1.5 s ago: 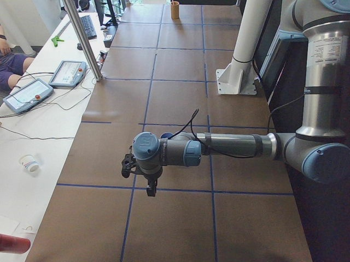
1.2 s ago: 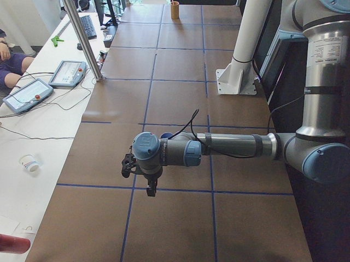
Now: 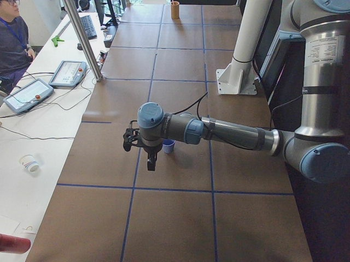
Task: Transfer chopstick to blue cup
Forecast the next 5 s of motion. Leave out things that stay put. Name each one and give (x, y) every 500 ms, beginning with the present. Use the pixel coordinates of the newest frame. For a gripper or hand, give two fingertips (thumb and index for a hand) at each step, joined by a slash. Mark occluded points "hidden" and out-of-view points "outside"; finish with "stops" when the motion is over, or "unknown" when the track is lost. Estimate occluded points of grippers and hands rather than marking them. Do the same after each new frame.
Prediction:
blue cup: (169, 143) (169, 143) (169, 143) (169, 143) (169, 143) (169, 143) (167, 134) (166, 116) (168, 87) (170, 77) (173, 75)
hand on the left: outside outside (21, 69)/(21, 73) outside outside (13, 75)/(12, 80) (20, 73)/(19, 77) (26, 70)/(25, 75) outside outside outside
robot's left gripper: (153, 168)/(155, 150) (159, 149)/(160, 133) (163, 150)/(163, 135) (166, 154)/(167, 139) (167, 155)/(168, 141) (166, 151)/(166, 142) (166, 142)/(166, 142) (163, 119)/(163, 119) (165, 87)/(165, 86) (171, 75)/(171, 74) (175, 73)/(175, 73)

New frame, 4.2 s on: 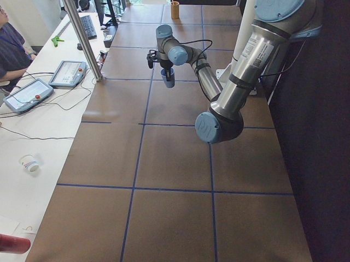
blue cup: (168, 78) (171, 76) (174, 74) (177, 73) (178, 73) (179, 74) (179, 74) (179, 74) (179, 74) hidden hidden
robot's left gripper: (169, 81)/(169, 81) (172, 74)/(172, 73) (175, 74)/(175, 73) (177, 75)/(177, 75) (177, 77)/(177, 73) (176, 72)/(175, 62) (176, 80)/(177, 70) (165, 98)/(168, 88) (156, 119)/(162, 109) (149, 128)/(157, 117) (149, 129)/(156, 118)
robot's right gripper: outside outside outside outside outside outside outside outside outside outside (170, 2)/outside

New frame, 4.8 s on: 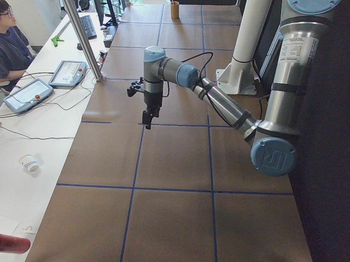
pink chopstick: (174, 6) (174, 6) (174, 6) hidden hidden hidden (149, 3) (152, 15) (157, 34) (171, 48) (173, 55)
robot's left gripper: (149, 129)/(156, 118) (149, 130)/(156, 119) (149, 130)/(156, 119) (149, 129)/(156, 118) (149, 128)/(157, 117) (150, 130)/(157, 119) (149, 131)/(157, 120) (146, 135)/(153, 123) (141, 141)/(149, 129) stops
robot's right gripper: (171, 1)/outside (169, 2)/outside (169, 1)/(169, 1) outside outside outside outside (141, 1)/(141, 1) (149, 25)/(149, 25) (165, 42)/(165, 42) (168, 49)/(168, 48)

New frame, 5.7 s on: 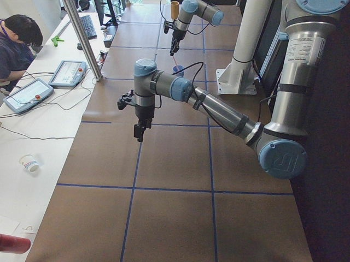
robot's left gripper: (141, 142)/(149, 129) (141, 142)/(149, 129) (144, 144)/(151, 131) (147, 165)/(155, 149) (149, 176)/(157, 158) (151, 178)/(159, 160) (154, 183)/(160, 164) (157, 187)/(162, 168) (153, 195)/(159, 176) (150, 198)/(156, 178) (150, 199)/(156, 179)
robot's right gripper: (172, 56)/(171, 54) (171, 54)/(170, 46) (165, 31)/(163, 23) (163, 13)/(161, 6) (166, 3)/outside (168, 2)/outside (172, 5)/(172, 0) (175, 4)/(176, 0) stops

